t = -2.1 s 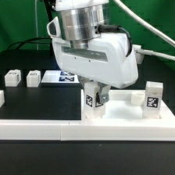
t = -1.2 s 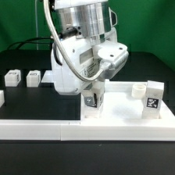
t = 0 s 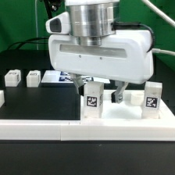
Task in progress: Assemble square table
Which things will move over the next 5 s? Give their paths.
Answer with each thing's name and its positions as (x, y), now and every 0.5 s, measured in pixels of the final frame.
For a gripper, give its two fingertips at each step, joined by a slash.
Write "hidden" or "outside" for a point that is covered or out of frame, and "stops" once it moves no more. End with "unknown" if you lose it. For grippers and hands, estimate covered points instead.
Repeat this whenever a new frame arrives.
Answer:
gripper: (85, 95)/(112, 101) (85, 97)/(109, 101) (84, 98)/(98, 101) (83, 98)/(97, 101) (78, 97)/(103, 103) (78, 97)/(104, 103) (78, 96)/(105, 102) (83, 72)/(117, 71) (80, 75)/(113, 74) (72, 101)/(101, 103) (70, 106)/(99, 109)

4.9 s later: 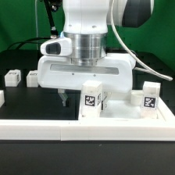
white square tabletop: (118, 110) (118, 110) (118, 110) (118, 110) (115, 108) (105, 104) (95, 101) (87, 101) (88, 102) (91, 103) (92, 104)
white tagged table leg: (92, 99) (92, 99) (92, 99) (92, 99) (92, 99) (96, 97) (113, 93) (112, 91) (116, 88) (122, 86) (125, 84)
white tagged table leg: (150, 100) (150, 100) (150, 100) (150, 100) (148, 97) (141, 89) (129, 80) (116, 76) (103, 74) (97, 74) (92, 74)
gripper: (70, 106)/(99, 109) (75, 107)/(94, 108) (80, 107)/(83, 108) (80, 107)/(83, 108) (74, 108)/(77, 108) (70, 109)/(73, 108) (78, 112)/(80, 111) (79, 114)/(79, 113) (90, 116)/(88, 115) (93, 116)/(91, 115) (120, 117)/(117, 115)

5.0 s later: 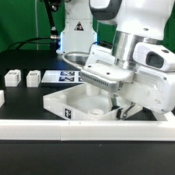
white square tabletop: (92, 104) (84, 105) (80, 107) (87, 108) (94, 109) (100, 110) (101, 110) (102, 109) (112, 110) (112, 108) (111, 110)
white tagged table leg: (125, 84) (118, 83) (114, 81) (116, 81) (118, 81) (120, 81) (121, 81) (123, 81) (128, 81) stops
white tagged table leg: (92, 74) (80, 75) (69, 76) (69, 78) (70, 80) (72, 81) (73, 80) (75, 80) (81, 81) stops
gripper: (120, 117)/(117, 115) (114, 115)/(112, 114) (113, 113)/(110, 113) (120, 113)/(117, 113) (129, 112)/(125, 112) (136, 111)/(132, 111) (138, 113)/(134, 112) (136, 113)/(132, 112) (145, 114)/(142, 114) (145, 113)/(142, 113) (143, 113)/(120, 110)

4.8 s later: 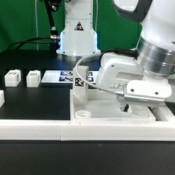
white square tabletop: (111, 110) (111, 110) (107, 109) stops
gripper: (144, 113)/(128, 112) (144, 113)/(116, 109) (142, 81)/(112, 74) (112, 62)/(81, 52) (107, 62)/(77, 49) (59, 63)/(46, 45) (57, 63)/(52, 46) (19, 56)/(33, 45) (17, 56)/(39, 49) (25, 61)/(50, 61) (29, 65)/(54, 64)

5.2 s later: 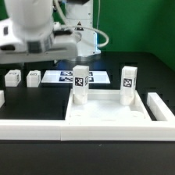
white tagged table leg: (34, 78) (34, 78) (34, 78) (34, 78) (37, 78) (41, 77) (39, 68) (37, 57) (45, 40) (51, 32) (76, 24)
gripper: (28, 67)/(52, 65) (26, 71)/(49, 67) (27, 73)/(50, 68) (26, 79)/(48, 74) (28, 81)/(50, 76) (35, 80)/(45, 77) (36, 79)/(46, 76) (30, 58)/(41, 54) (38, 43)/(50, 39) (43, 31)/(56, 28) (74, 19)/(89, 18)

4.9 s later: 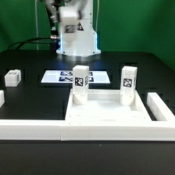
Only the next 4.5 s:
white square tabletop: (107, 109) (107, 109) (107, 109) (107, 109) (107, 109) (107, 109) (107, 109) (108, 109) (113, 109) (115, 109)
white tagged table leg: (129, 81) (129, 81) (129, 81) (129, 81) (129, 81) (129, 81) (129, 81) (129, 81) (131, 81) (133, 81)
white tagged table leg: (81, 81) (81, 81) (81, 81) (81, 81) (81, 81) (81, 81) (81, 81) (82, 81) (84, 81) (85, 81)
white tagged table leg: (69, 26) (106, 16) (116, 26) (132, 48) (141, 65) (140, 75) (138, 86) (139, 93) (144, 97) (146, 98)
gripper: (61, 23)/(76, 21) (97, 8)/(113, 7) (110, 20)/(126, 19) (134, 52)/(149, 50) (133, 62)/(149, 60) (128, 74)/(143, 73) (131, 80)/(146, 79) (131, 87)/(146, 85) (134, 91)/(149, 90) (132, 92)/(157, 90)

